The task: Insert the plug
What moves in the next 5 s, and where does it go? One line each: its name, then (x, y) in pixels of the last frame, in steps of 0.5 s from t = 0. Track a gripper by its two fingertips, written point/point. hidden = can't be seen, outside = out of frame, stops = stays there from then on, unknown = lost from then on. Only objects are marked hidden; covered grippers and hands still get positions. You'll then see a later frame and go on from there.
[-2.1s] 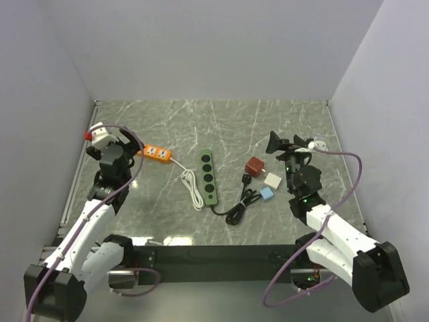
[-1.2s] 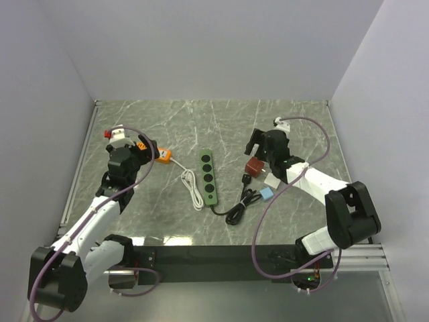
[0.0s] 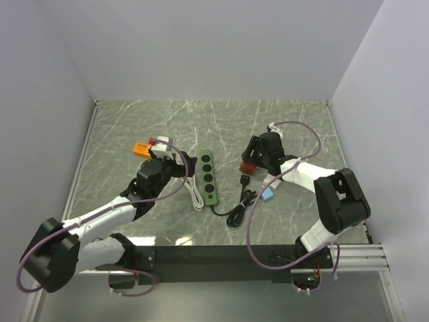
red cube plug adapter: (249, 166) (234, 147) (226, 142) (225, 142) (219, 143) (212, 144) (207, 154) (206, 159) hidden hidden (210, 167)
robot's left gripper: (175, 154)/(196, 157) (204, 148)/(221, 153) (212, 144)/(229, 151) (218, 142)/(233, 148) (219, 141)/(231, 147) (206, 143)/(219, 150) (202, 158)/(212, 170) (204, 158)/(214, 170) (202, 158)/(212, 170) (197, 163)/(207, 174) (204, 165)/(212, 179)
robot's right gripper: (243, 155)/(256, 160) (228, 127)/(239, 132) (223, 130)/(232, 134) (222, 130)/(231, 134) (223, 131)/(231, 134) (220, 132)/(234, 134) (211, 141)/(226, 129) (207, 164)/(217, 149) (203, 165)/(214, 151) (198, 170)/(206, 155) (198, 173)/(205, 159)

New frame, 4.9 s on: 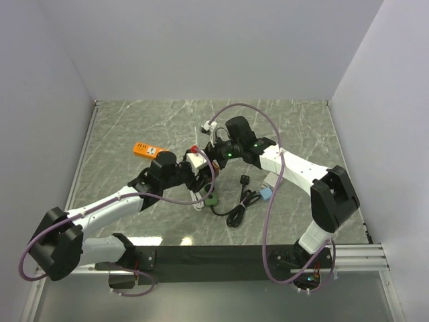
red cube plug adapter: (210, 167) hidden (210, 162) (219, 154) (222, 151) (221, 151) (216, 156) (211, 159) (209, 160) (206, 170) (204, 198)
orange power strip: (152, 152) (152, 152) (152, 152) (152, 152) (152, 152) (152, 152) (152, 152) (153, 153) (161, 159) (175, 169) (177, 172)
robot's left gripper: (204, 166)/(212, 179) (203, 165)/(211, 177) (199, 164)/(209, 175) (193, 148)/(210, 164) (141, 139)/(161, 137) (131, 145)/(150, 137) (128, 145)/(147, 137) (131, 151)/(150, 144) (141, 153)/(158, 147) (159, 161)/(175, 158) (160, 165)/(178, 162)
robot's right gripper: (198, 173)/(205, 159) (198, 171)/(207, 159) (196, 170)/(204, 159) (211, 153)/(221, 145) (215, 145)/(227, 140) (214, 145)/(227, 141) (204, 154)/(216, 149) (204, 154)/(215, 149) (201, 156)/(213, 150) (196, 166)/(208, 159) (195, 198)/(208, 190)

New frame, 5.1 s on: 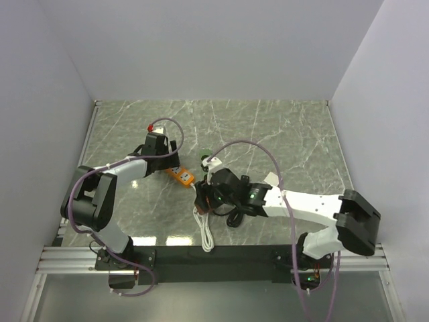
red cube plug adapter: (203, 205) (200, 222) (208, 219) (227, 194) (235, 175) (217, 159) (205, 156) (201, 156) stops
orange power strip: (177, 172) (177, 172) (176, 172) (181, 168) (190, 164) stops
green power strip: (208, 177) (209, 176) (209, 172) (219, 155) (223, 148) stops
white charger: (272, 180) (272, 180) (272, 180) (283, 167) (296, 152) stops
light blue charger: hidden (267, 194) hidden hidden (280, 193) stops
robot's left gripper: (159, 165)/(178, 162) (159, 165)/(178, 162) (158, 168)/(176, 165) (168, 175)/(187, 173) (181, 178)/(198, 178) (163, 159)/(182, 156) (159, 164)/(178, 159) (162, 168)/(181, 164) stops
robot's right gripper: (196, 201)/(209, 193) (190, 223)/(202, 214) (199, 212)/(213, 206) (220, 185)/(234, 182) (229, 166)/(243, 164) (207, 150)/(222, 148) (196, 149)/(210, 147) (194, 149)/(208, 148) (193, 150)/(207, 149) stops

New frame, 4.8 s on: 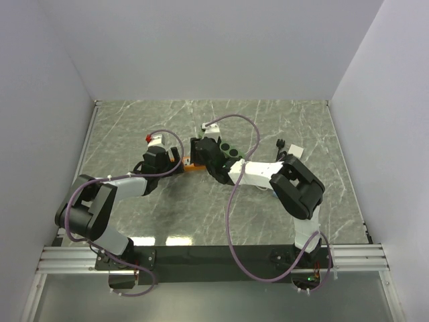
robot's left gripper: (164, 168)/(182, 164) (165, 166)/(183, 163) (168, 165)/(183, 162) (168, 164)/(183, 161) (169, 163)/(183, 161) (169, 161)/(180, 159) (170, 160)/(180, 158) stops
robot's right gripper: (192, 152)/(206, 150) (193, 153)/(207, 152) (193, 153)/(207, 153) (194, 154)/(208, 154) (195, 157)/(209, 158) (195, 158)/(209, 160) (194, 161)/(208, 164) (193, 163)/(207, 166) stops

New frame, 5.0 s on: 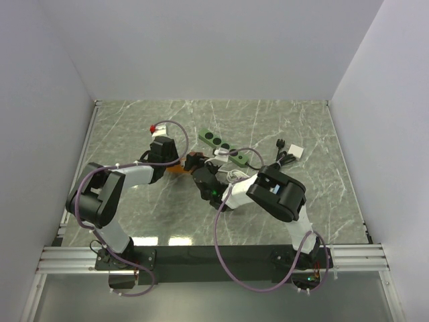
red cube plug adapter: (196, 160) (196, 160) (197, 160) hidden hidden (207, 162) (208, 163) (208, 163) hidden hidden hidden
orange power strip: (186, 165) (186, 165) (186, 165) (186, 166) (190, 168) (194, 170) stops
robot's left gripper: (168, 158)/(177, 157) (168, 158)/(177, 156) (168, 158)/(177, 156) (168, 158)/(179, 156) (171, 159)/(182, 158) (174, 162)/(185, 161) stops
robot's right gripper: (190, 162)/(205, 166) (190, 163)/(205, 167) (191, 163)/(205, 167) (190, 162)/(206, 166) (193, 163)/(210, 165) (208, 178)/(226, 177) (216, 185)/(234, 181) (203, 168)/(222, 164) (201, 166)/(219, 161) (201, 165)/(215, 161) (200, 163)/(214, 160)

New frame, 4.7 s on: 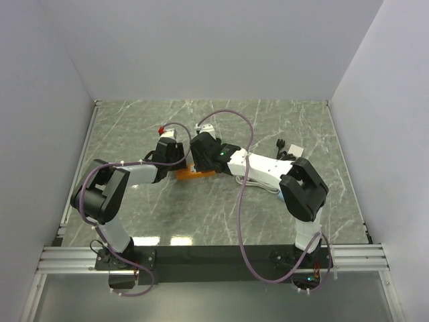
light blue charger: (284, 197) (284, 197) (284, 197) (284, 197) (284, 197) hidden hidden hidden (284, 197) (284, 197) (280, 179)
robot's left gripper: (174, 162)/(185, 161) (174, 162)/(185, 161) (175, 162)/(185, 161) (175, 162)/(185, 161) (173, 162)/(188, 160) (171, 159)/(187, 157) (163, 146)/(181, 144) (164, 150)/(181, 148) (163, 149)/(180, 147) (163, 149)/(180, 147) (169, 151)/(185, 151)
robot's right gripper: (200, 164)/(214, 160) (200, 163)/(215, 160) (202, 165)/(216, 163) (201, 166)/(215, 164) (201, 166)/(215, 163) (205, 150)/(227, 145) (257, 187)/(280, 192) (274, 188)/(293, 199) (278, 189)/(291, 197) (280, 191)/(289, 197) (280, 185)/(289, 190)

